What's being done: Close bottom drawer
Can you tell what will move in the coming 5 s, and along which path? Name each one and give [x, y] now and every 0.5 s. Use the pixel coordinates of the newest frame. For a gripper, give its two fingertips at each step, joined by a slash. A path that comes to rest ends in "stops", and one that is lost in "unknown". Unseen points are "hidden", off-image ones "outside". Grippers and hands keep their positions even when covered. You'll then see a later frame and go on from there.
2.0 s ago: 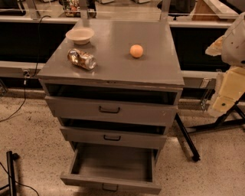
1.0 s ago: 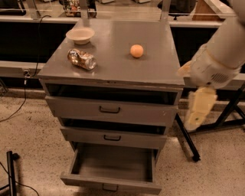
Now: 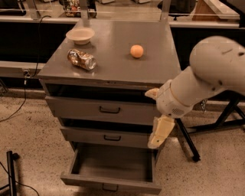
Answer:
robot gripper: [145, 94]/[152, 147] [136, 112]/[142, 166] [133, 118]/[140, 173] [132, 123]/[138, 173] [131, 134]/[136, 181] [129, 139]/[133, 184] [127, 142]/[132, 184] [128, 153]/[131, 192] [134, 161]/[134, 194] [132, 165]/[131, 194] [130, 177]/[129, 194]

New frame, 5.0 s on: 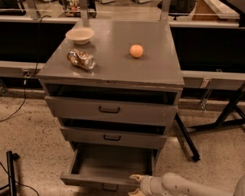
gray drawer with black handle: [112, 168] [112, 168] [112, 168] [112, 167] [112, 167] [112, 166] [112, 165] [113, 160] [113, 160] [113, 159] [113, 156]
robot gripper: [130, 177]/[129, 194] [129, 186]/[128, 190] [128, 188]/[128, 189] [128, 188]/[128, 190] [129, 188]/[129, 190] [128, 188]/[128, 189] [129, 185]/[128, 186] [130, 179]/[130, 180] [129, 179]/[128, 180] [128, 176]/[128, 178] [130, 172]/[129, 173]

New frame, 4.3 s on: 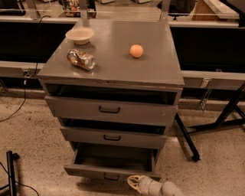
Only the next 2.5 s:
gray drawer with black handle: [113, 160] [113, 157] [114, 155] [114, 151] [115, 149] [115, 149]
robot gripper: [128, 178]/[127, 180] [129, 173]/[129, 175] [131, 169]/[130, 170] [132, 164]/[132, 165] [133, 160]/[132, 161] [133, 161]/[132, 162]

